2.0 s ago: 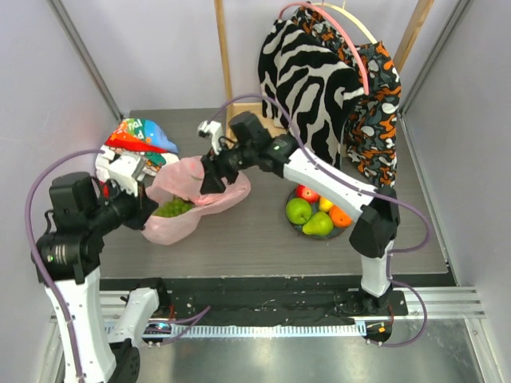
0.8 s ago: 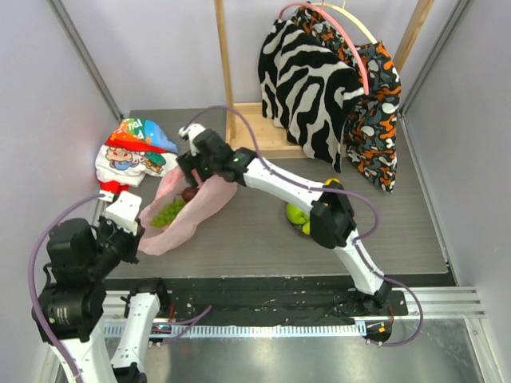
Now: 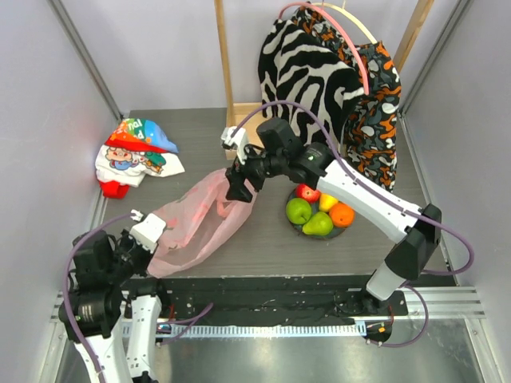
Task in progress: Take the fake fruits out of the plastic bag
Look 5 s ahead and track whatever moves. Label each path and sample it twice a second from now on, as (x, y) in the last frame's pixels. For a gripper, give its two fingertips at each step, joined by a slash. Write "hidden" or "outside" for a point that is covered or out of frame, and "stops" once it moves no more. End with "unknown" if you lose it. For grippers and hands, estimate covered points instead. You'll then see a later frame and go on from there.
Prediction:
pink plastic bag: (201, 222) (200, 224) (195, 221) (191, 216) (189, 214) (186, 216) (201, 207) (213, 196) (210, 197) (209, 200) (209, 204)
green grape bunch: hidden hidden (178, 211) (174, 210) (172, 210) (170, 212) (185, 201) (200, 189) (198, 193) stops
dark purple plum: hidden hidden (194, 198) (183, 196) (176, 195) (172, 198) (195, 189) (231, 190) (297, 191) (321, 197) (322, 202)
robot's left gripper: (155, 242)/(155, 242) (149, 235)/(150, 235) (147, 234)/(148, 235) (150, 234)/(151, 235) (151, 233)/(152, 234) (152, 233)/(152, 233) (149, 232)/(149, 232) (152, 198)/(152, 198) (142, 192)/(142, 193) (143, 196)/(144, 196) (144, 205)/(144, 205)
robot's right gripper: (227, 196)/(235, 177) (217, 219)/(219, 209) (197, 210)/(206, 196) (186, 204)/(201, 192) (173, 201)/(188, 192) (169, 201)/(178, 197) (197, 190)/(204, 187) (232, 201)/(235, 195) (309, 173)/(314, 164) (326, 202)/(329, 193) (295, 171)/(301, 148)

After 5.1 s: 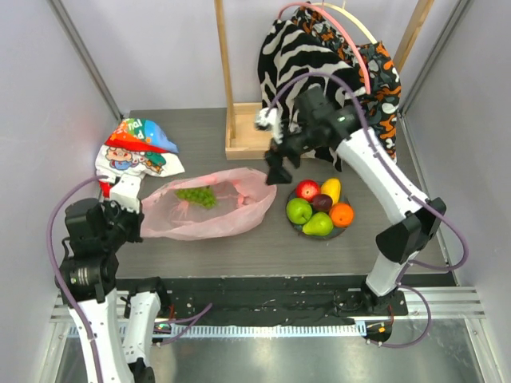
pink plastic bag: (209, 205) (203, 213) (194, 213) (190, 209) (195, 202) (197, 194) (198, 192) stops
green grape bunch: (196, 196) (191, 203) (182, 205) (178, 201) (186, 187) (248, 177) (317, 188) (317, 190) (323, 188) (328, 189) (328, 189)
robot's left gripper: (142, 213)/(143, 213) (145, 231)/(145, 231) (150, 234)/(150, 234) (148, 234)/(149, 234) (142, 222)/(142, 222) (142, 213)/(142, 213) (143, 213)/(143, 213) (144, 213)/(144, 213) (145, 212)/(146, 212) stops
robot's right gripper: (266, 182)/(270, 159) (196, 219)/(203, 204) (185, 204)/(198, 189) (186, 208)/(188, 204) (199, 190)/(200, 186) (279, 169)/(282, 165) (328, 195)/(331, 191) (328, 195)/(331, 192) (332, 197)/(339, 191) (332, 201)/(341, 194) (332, 195)/(342, 187)

